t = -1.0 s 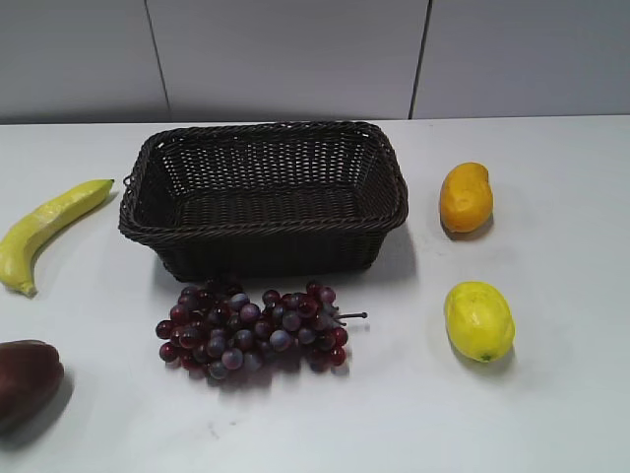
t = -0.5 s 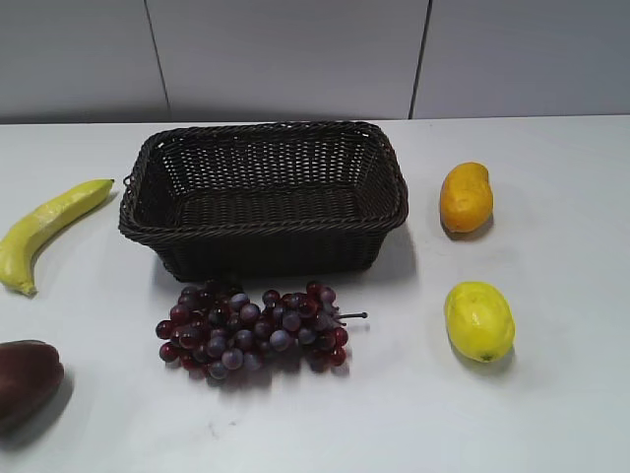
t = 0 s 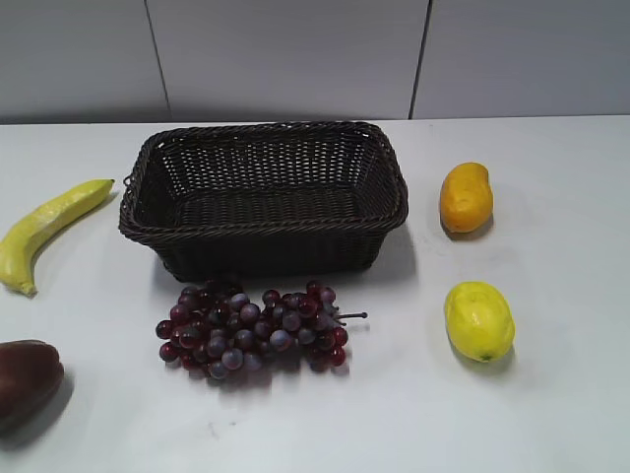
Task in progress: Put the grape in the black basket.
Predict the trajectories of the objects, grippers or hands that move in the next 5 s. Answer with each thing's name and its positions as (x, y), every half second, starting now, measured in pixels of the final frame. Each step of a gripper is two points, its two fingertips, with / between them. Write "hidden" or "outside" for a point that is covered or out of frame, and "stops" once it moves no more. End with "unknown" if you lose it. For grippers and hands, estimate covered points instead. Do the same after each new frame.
bunch of purple grapes: (253, 329) (253, 329) (253, 329) (251, 333) (249, 327) (247, 313) (224, 150) (270, 65) (270, 164) (267, 185) (266, 187)
robot's right gripper: outside (620, 251)/outside (377, 273)/(430, 236) (263, 334)/(310, 291) (263, 356)/(290, 331) (267, 318)/(288, 298) (231, 112)/(258, 92) (279, 27)/(305, 13) (279, 164)/(299, 153) (269, 114)/(315, 90) (384, 31)/(441, 4)

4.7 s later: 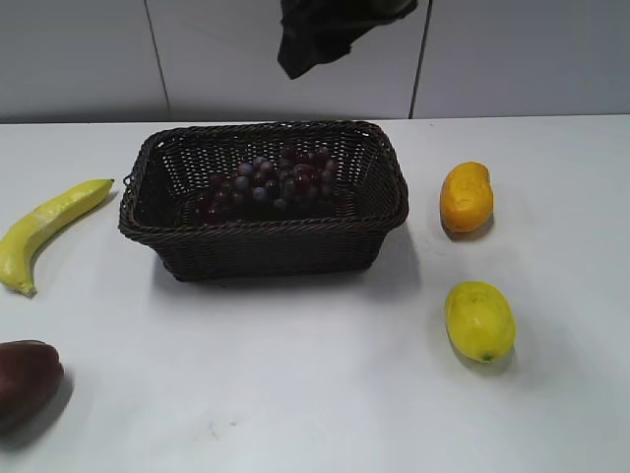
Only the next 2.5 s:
robot's right gripper: (289, 69)/(337, 44) (443, 17)/outside (597, 268)/outside outside outside outside

